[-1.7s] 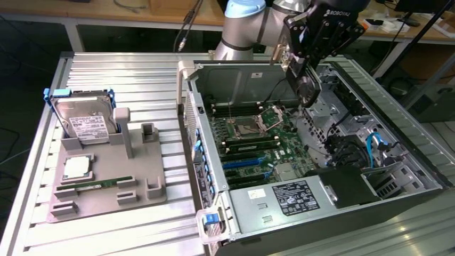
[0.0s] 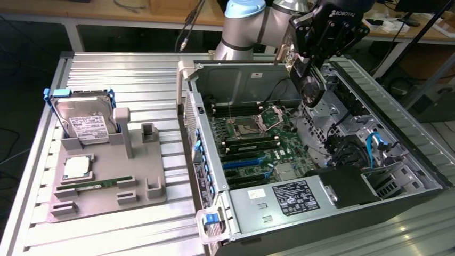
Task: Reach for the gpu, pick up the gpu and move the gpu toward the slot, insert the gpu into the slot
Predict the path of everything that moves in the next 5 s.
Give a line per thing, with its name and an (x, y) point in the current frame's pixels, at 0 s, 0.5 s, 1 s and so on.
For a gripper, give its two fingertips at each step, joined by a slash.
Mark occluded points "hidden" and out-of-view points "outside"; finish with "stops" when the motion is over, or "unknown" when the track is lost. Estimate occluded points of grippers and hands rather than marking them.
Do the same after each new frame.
graphics card: (304, 77) (304, 77) (303, 76) (302, 76) (299, 75) (296, 76) (293, 77) (290, 78) (287, 80) (285, 81) (284, 83)
gripper: (312, 70)/(304, 70) (312, 70)/(304, 70) (311, 70)/(303, 71) (310, 71)/(302, 72) (308, 71)/(302, 73) (307, 72)/(301, 75) (305, 74)/(300, 77) (303, 76)/(299, 79) (302, 77)/(298, 81) (300, 78)/(297, 83) (298, 79)/(297, 85)

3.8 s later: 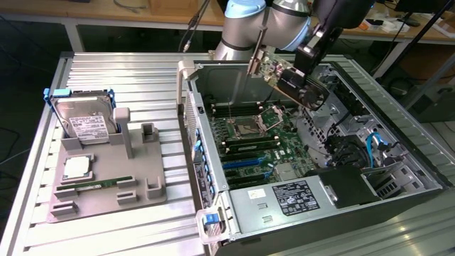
graphics card: (288, 79) (286, 81) (284, 82) (283, 84) (281, 86) (279, 89) (277, 92) (276, 95) (275, 98) (274, 102) (273, 107)
gripper: (302, 76)/(298, 80) (300, 78)/(297, 83) (299, 79)/(297, 84) (297, 80)/(296, 86) (296, 82)/(296, 87) (294, 84)/(295, 90) (292, 87)/(293, 93) (291, 89)/(293, 95) (290, 90)/(293, 96) (287, 94)/(291, 100) (285, 99)/(290, 105)

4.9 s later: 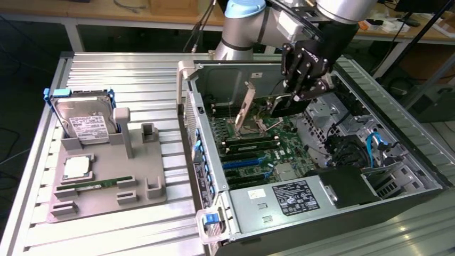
graphics card: (273, 106) (271, 109) (270, 113) (268, 116) (266, 119) (264, 122) (262, 124) (260, 127) (257, 130) (254, 135) (253, 139)
gripper: (286, 97)/(290, 103) (284, 103)/(288, 109) (283, 105)/(287, 111) (282, 108)/(285, 114) (280, 113)/(284, 119) (278, 116)/(281, 122) (274, 118)/(277, 124) (271, 119)/(274, 125) (268, 122)/(271, 128) (266, 127)/(269, 133) (265, 131)/(267, 137)

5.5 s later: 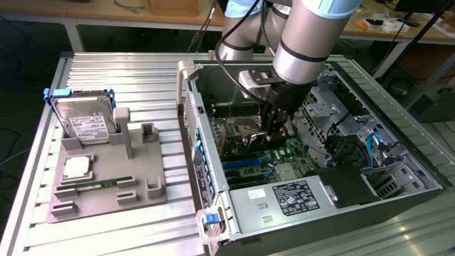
graphics card: (251, 142) (250, 143) (250, 145) (249, 147) (247, 149) (245, 151) stops
gripper: (263, 133)/(266, 140) (263, 135)/(265, 141) (264, 138)/(266, 144) (260, 140)/(263, 146) (259, 141)/(261, 147) (256, 143)/(259, 150) (253, 145)/(255, 151) stops

